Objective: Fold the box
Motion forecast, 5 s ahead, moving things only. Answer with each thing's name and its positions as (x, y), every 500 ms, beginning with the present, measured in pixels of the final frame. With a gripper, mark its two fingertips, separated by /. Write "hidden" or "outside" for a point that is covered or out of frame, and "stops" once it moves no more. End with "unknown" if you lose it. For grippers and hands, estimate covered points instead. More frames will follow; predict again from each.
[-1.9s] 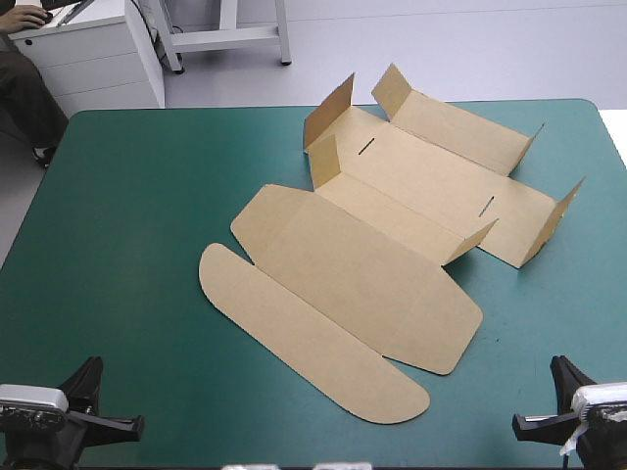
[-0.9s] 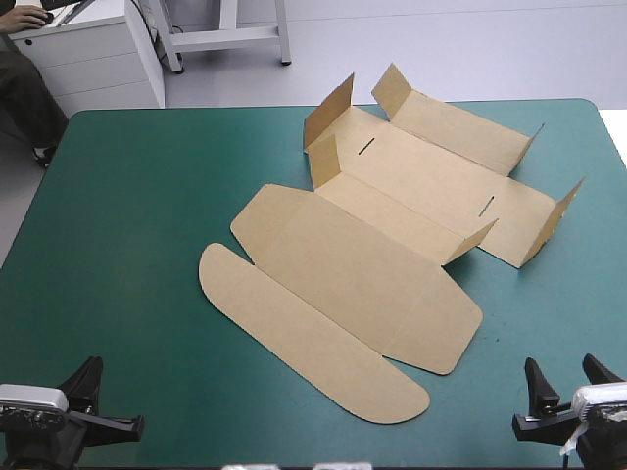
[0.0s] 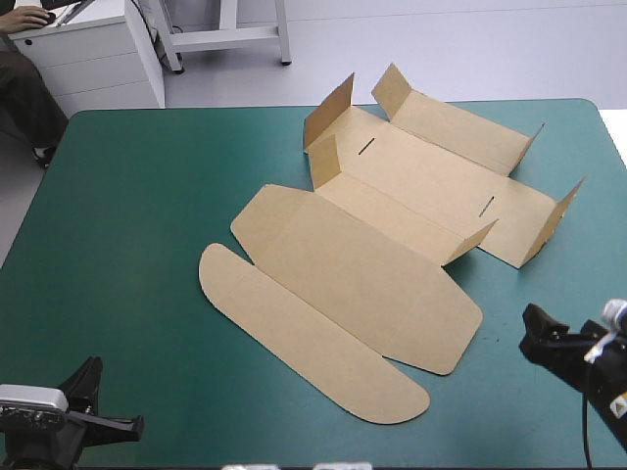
brown cardboard box: (384, 245) (384, 245) (384, 245) (383, 245) (375, 252) (371, 273) (337, 300) (315, 302) stops
right gripper: (530, 305)/(590, 321) (491, 263)/(525, 273) (462, 235)/(485, 246) (461, 233)/(476, 242) (463, 223)/(469, 227) (428, 193)/(433, 192) (370, 198)/(373, 194) (325, 208)/(326, 203) (331, 202)/(337, 185) (338, 197)/(348, 167) (390, 227)/(414, 202)

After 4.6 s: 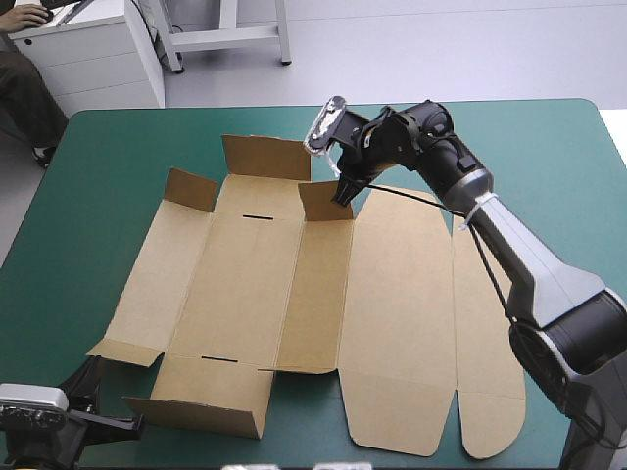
left gripper: (91, 356)/(100, 356) (82, 356)/(110, 357) (74, 356)/(119, 358) (57, 339)/(114, 342) (29, 297)/(86, 300) (48, 275)/(90, 282) (101, 266)/(117, 281) (127, 273)/(138, 287) (140, 285)/(157, 293) (156, 297)/(181, 304) (161, 303)/(174, 309)
right gripper: (339, 196)/(349, 164) (397, 231)/(423, 207) (455, 266)/(496, 249) (494, 296)/(546, 285) (505, 320)/(559, 312) (510, 329)/(565, 323) stops

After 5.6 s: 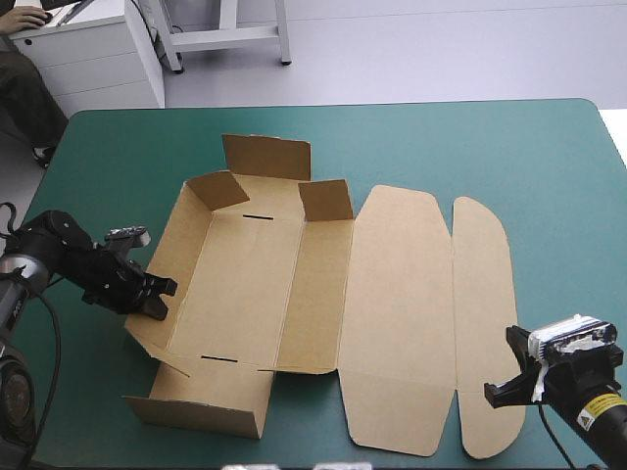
brown cardboard box: (322, 299) (314, 298) (326, 297) (340, 305) (348, 316) (348, 315) (350, 315) (358, 318) (363, 321) stops
left gripper: (159, 312)/(165, 316) (164, 260)/(170, 264) (194, 195)/(200, 200) (229, 178)/(233, 184) (255, 194)/(257, 201) (259, 195)/(261, 202) (262, 195)/(264, 202) (272, 198)/(273, 205) (279, 201)/(280, 208) stops
right gripper: (511, 328)/(567, 323) (511, 333)/(566, 327) (508, 339)/(563, 330) (506, 341)/(561, 332) (506, 341)/(561, 332) (504, 344)/(553, 335) (494, 354)/(521, 348) (485, 355)/(498, 352) (484, 352)/(490, 351) (498, 321)/(504, 320) (514, 194)/(520, 193)

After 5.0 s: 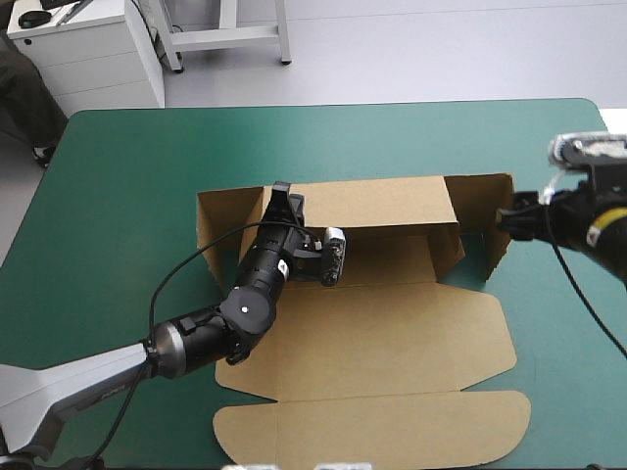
brown cardboard box: (364, 321) (364, 321) (364, 321) (363, 322) (361, 322) (358, 322) (354, 322) stops
left gripper: (280, 202)/(281, 209) (280, 202)/(281, 209) (280, 202)/(281, 208) (279, 197)/(280, 204) (279, 193)/(280, 200) stops
right gripper: (514, 195)/(520, 194) (486, 138)/(493, 141) (485, 153)/(492, 155) (487, 167)/(493, 169) (488, 180)/(494, 183) (486, 195)/(492, 198) (477, 221)/(482, 226) (461, 255)/(464, 261) (443, 255)/(446, 262) (426, 251)/(429, 257) (410, 246)/(413, 252)

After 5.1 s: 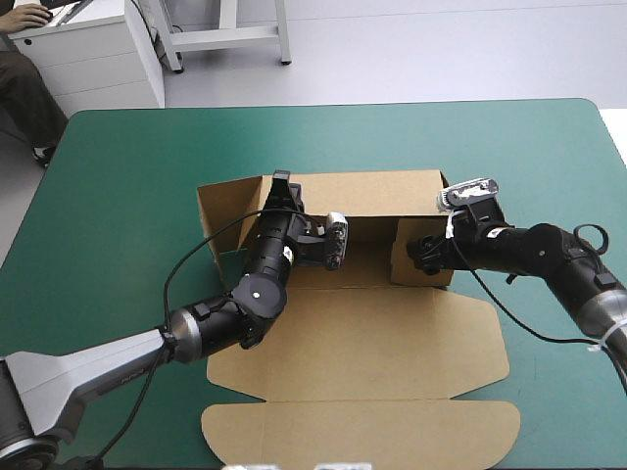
brown cardboard box: (352, 320) (350, 320) (343, 322) (345, 320) (346, 288) (353, 287) (355, 295) (355, 302) (353, 298) (352, 292) (354, 307)
left gripper: (281, 189)/(282, 196) (280, 189)/(281, 196) (272, 183)/(273, 192) (283, 168)/(279, 210) (300, 177)/(295, 225) (325, 225)/(323, 233) (270, 189)/(272, 195) (127, 167)/(128, 173) (93, 218)/(95, 224) (98, 231)/(100, 237) (98, 231)/(100, 237)
right gripper: (408, 246)/(410, 252) (402, 256)/(412, 256) (409, 245)/(426, 241) (415, 242)/(425, 239) (418, 205)/(425, 203) (424, 203)/(431, 201) (422, 207)/(429, 205) (419, 210)/(426, 208) (420, 208)/(427, 207) (430, 202)/(436, 202) (438, 220)/(444, 220)

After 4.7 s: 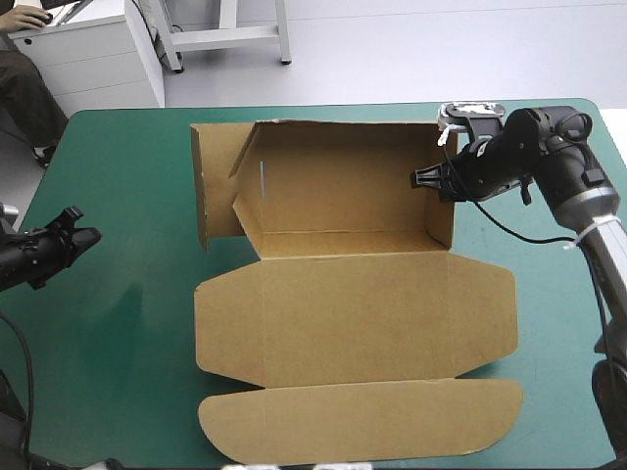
brown cardboard box: (353, 290) (355, 323) (357, 327) (358, 322) (358, 321) (358, 321) (358, 321) (358, 321) (353, 306) (334, 266) (327, 265)
left gripper: (98, 231)/(100, 237) (98, 231)/(100, 237) (98, 231)/(100, 237) (99, 231)/(101, 237) (99, 231)/(101, 237) (99, 231)/(101, 237) (98, 231)/(100, 237) (97, 231)/(99, 237) (99, 232)/(101, 237) (106, 232)/(108, 238) (131, 227)/(133, 233)
right gripper: (439, 198)/(446, 198) (437, 241)/(443, 240) (431, 240)/(438, 238) (414, 240)/(454, 238) (412, 205)/(461, 204) (424, 201)/(468, 199) (414, 226)/(461, 224) (410, 246)/(451, 244) (429, 233)/(437, 232) (433, 194)/(441, 193) (432, 192)/(440, 191)

